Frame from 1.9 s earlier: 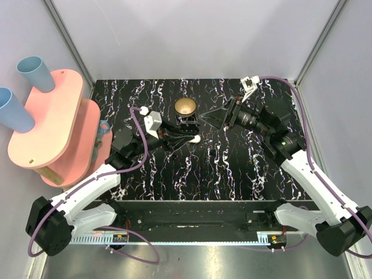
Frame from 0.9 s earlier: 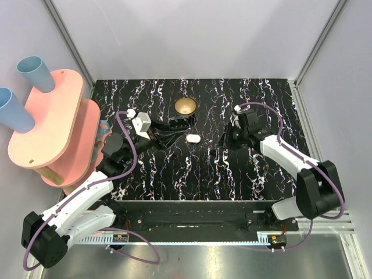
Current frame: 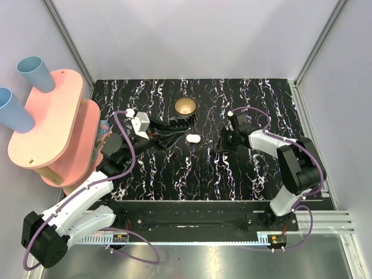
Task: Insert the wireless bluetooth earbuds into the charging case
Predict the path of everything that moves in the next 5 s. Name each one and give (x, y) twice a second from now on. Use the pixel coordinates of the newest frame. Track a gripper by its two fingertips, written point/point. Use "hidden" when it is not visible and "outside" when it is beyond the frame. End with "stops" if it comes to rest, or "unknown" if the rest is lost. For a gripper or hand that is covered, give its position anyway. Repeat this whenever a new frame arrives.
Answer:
black charging case: (179, 123) (180, 123) (181, 123) (181, 123) (181, 123) (182, 123) (183, 123) (186, 125) (192, 129) stops
black earbud A: (213, 153) (213, 153) (213, 153) (213, 153) (211, 152) (210, 142) (211, 126) (213, 125) (211, 129) (204, 132) (202, 133)
robot's left gripper: (182, 125)/(185, 130) (183, 125)/(185, 130) (183, 126)/(186, 131) (184, 126)/(187, 131) (184, 126)/(187, 131) (184, 126)/(187, 131) (185, 125)/(187, 130) (190, 128)/(192, 133) (195, 132)/(196, 137) stops
robot's right gripper: (216, 150)/(219, 151) (215, 149)/(218, 150) (214, 149)/(217, 150) (213, 149)/(216, 150) (213, 150)/(213, 150) (210, 143)/(210, 143) (215, 124)/(215, 124) (217, 125)/(217, 125) (217, 126)/(217, 126) (208, 130)/(208, 130) (205, 130)/(205, 130)

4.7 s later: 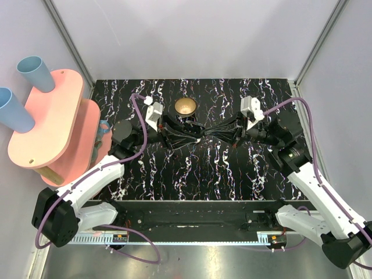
black charging case: (194, 129) (194, 129) (195, 130) (195, 130) (195, 129) (193, 127) (182, 120) (172, 118) (166, 119) stops
black earbud A: (202, 133) (202, 133) (201, 133) (200, 133) (200, 134) (198, 131) (187, 123) (177, 120) (171, 121) stops
robot's left gripper: (197, 132)/(197, 137) (198, 134)/(198, 139) (198, 134)/(198, 139) (198, 134)/(198, 139) (199, 134)/(199, 139) (197, 131)/(197, 137) (184, 122)/(187, 127) (173, 120)/(176, 125) (169, 121)/(173, 126) stops
robot's right gripper: (206, 131)/(206, 131) (205, 129)/(205, 129) (203, 131)/(203, 131) (202, 132)/(202, 132) (204, 134)/(206, 131) (205, 138)/(208, 127) (214, 124)/(223, 113) (208, 118)/(217, 118) (185, 140)/(190, 140) (174, 151)/(179, 150) (173, 152)/(178, 151)

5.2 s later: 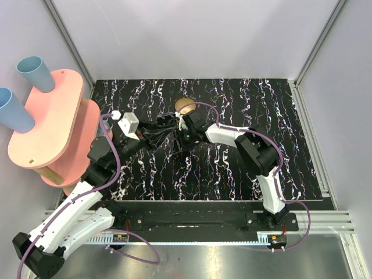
black earbud B: (174, 156) (174, 156) (182, 158) (194, 160) (200, 162) stops
robot's right gripper: (173, 153)/(179, 152) (173, 154)/(177, 153) (182, 159)/(184, 158) (194, 159)/(196, 159) (200, 158)/(201, 158) (203, 162)/(205, 162) (201, 151)/(204, 151) (196, 159)/(199, 158) (199, 161)/(202, 160) stops

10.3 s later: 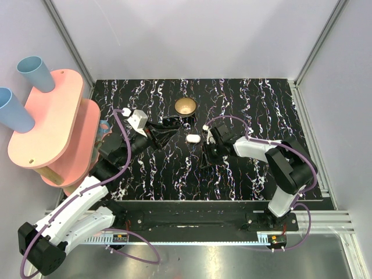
black earbud B: (203, 167) (204, 168) (204, 168) (204, 169) (203, 169) (204, 170) (204, 170) (206, 171) (208, 172) (210, 172) (210, 167)
robot's right gripper: (202, 168)/(206, 167) (203, 167)/(204, 167) (205, 164)/(205, 164) (205, 165)/(207, 165) (200, 170)/(203, 169) (201, 172)/(203, 172) (202, 172)/(204, 171) (205, 173)/(207, 172) (208, 173)/(210, 173) stops

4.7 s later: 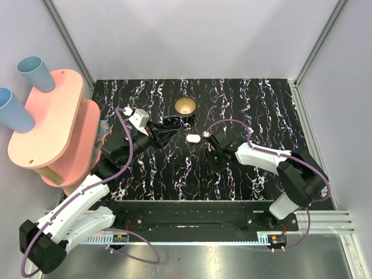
black charging case: (172, 121) (172, 122) (173, 122) (178, 126) (186, 131) (190, 136) (191, 139) (193, 140) (193, 141) stops
black earbud A: (177, 123) (177, 124) (177, 124) (182, 128) (190, 135) (194, 141) (195, 143) (196, 144) (197, 146) stops
black earbud B: (210, 171) (210, 164) (210, 156) (205, 143) (201, 137) (199, 138) (196, 138) (192, 138) (191, 139) stops
robot's left gripper: (173, 125)/(177, 128) (173, 125)/(177, 128) (173, 125)/(177, 129) (178, 130)/(181, 133) (187, 136)/(189, 141) (191, 139)/(192, 144) (194, 141)/(194, 146) (195, 143)/(196, 148) (196, 144)/(196, 149) (196, 145)/(196, 150) (197, 147)/(196, 152)
robot's right gripper: (209, 173)/(212, 173) (212, 174)/(213, 174) (208, 156)/(209, 155) (206, 140)/(206, 139) (204, 135)/(204, 135) (202, 138)/(202, 137) (198, 138)/(198, 138) (193, 138)/(193, 137) (192, 139)/(192, 139) (191, 140)/(191, 140) (192, 143)/(192, 142)

